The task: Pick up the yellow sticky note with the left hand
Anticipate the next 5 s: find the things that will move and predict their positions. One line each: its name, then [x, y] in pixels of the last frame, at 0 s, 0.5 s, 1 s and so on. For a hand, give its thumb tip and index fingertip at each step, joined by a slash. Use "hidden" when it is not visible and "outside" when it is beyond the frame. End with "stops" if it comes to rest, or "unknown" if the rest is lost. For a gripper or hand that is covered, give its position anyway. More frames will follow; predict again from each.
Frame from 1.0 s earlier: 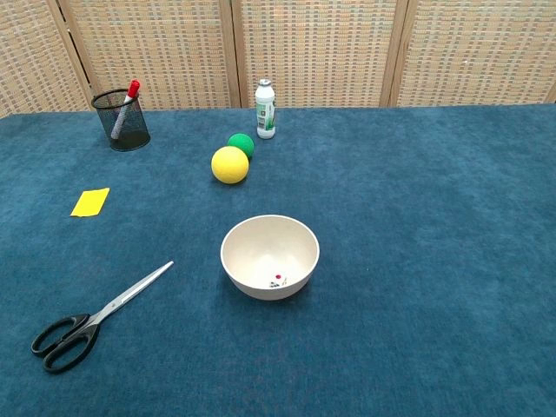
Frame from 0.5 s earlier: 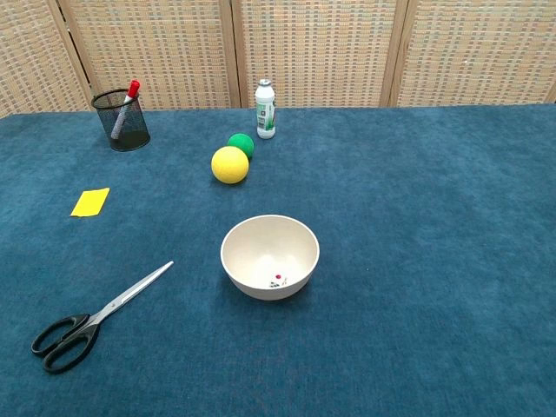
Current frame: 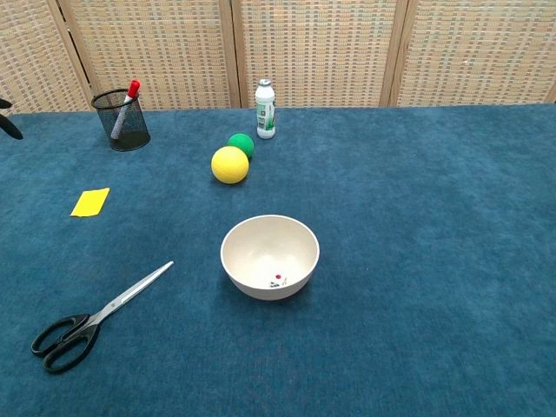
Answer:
left hand: [0, 191]/[21, 138] [41, 209]/[62, 159] [64, 216]/[79, 173] [74, 219]/[86, 179] [82, 209]/[93, 172] [87, 182]/[95, 150] [65, 203]/[70, 188] [70, 215]/[75, 201] [71, 215]/[75, 204] [76, 214]/[77, 208] [78, 207]/[75, 202]

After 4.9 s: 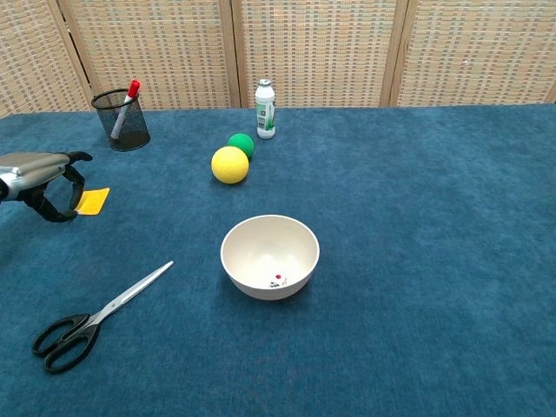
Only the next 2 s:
yellow sticky note: [91, 202] [95, 189] [106, 151] [81, 128] hidden
left hand: [76, 213]/[73, 208] [86, 182]/[83, 177] [95, 139]/[91, 135] [66, 112]/[67, 56] outside

